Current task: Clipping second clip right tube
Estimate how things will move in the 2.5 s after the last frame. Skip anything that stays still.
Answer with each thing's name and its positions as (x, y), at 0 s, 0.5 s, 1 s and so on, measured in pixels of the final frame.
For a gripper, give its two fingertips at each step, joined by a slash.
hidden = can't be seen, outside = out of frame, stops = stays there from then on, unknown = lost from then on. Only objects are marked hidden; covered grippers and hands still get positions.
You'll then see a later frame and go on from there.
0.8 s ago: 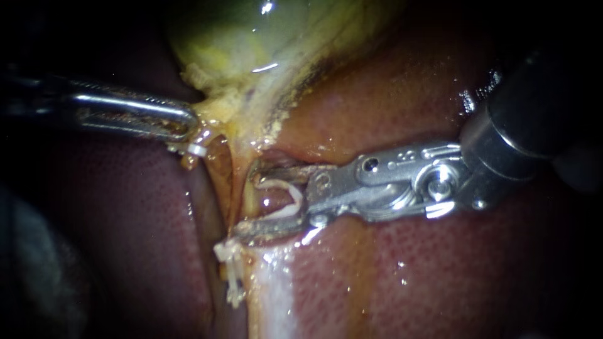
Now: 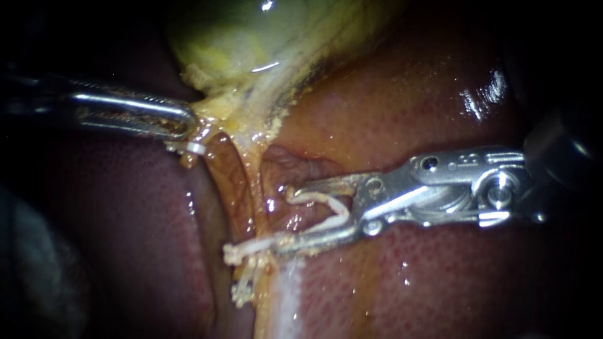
white surgical clip: (292, 224) (271, 237) (250, 249) (232, 263) (225, 267) (226, 260)
thin tissue tube: (257, 203) (252, 203) (246, 202) (240, 204) stops
right gripper: (286, 194)/(229, 255) (256, 211)/(218, 268) (226, 227)/(208, 280) (201, 243)/(194, 294) (192, 251)/(184, 294) (192, 250)/(186, 279)

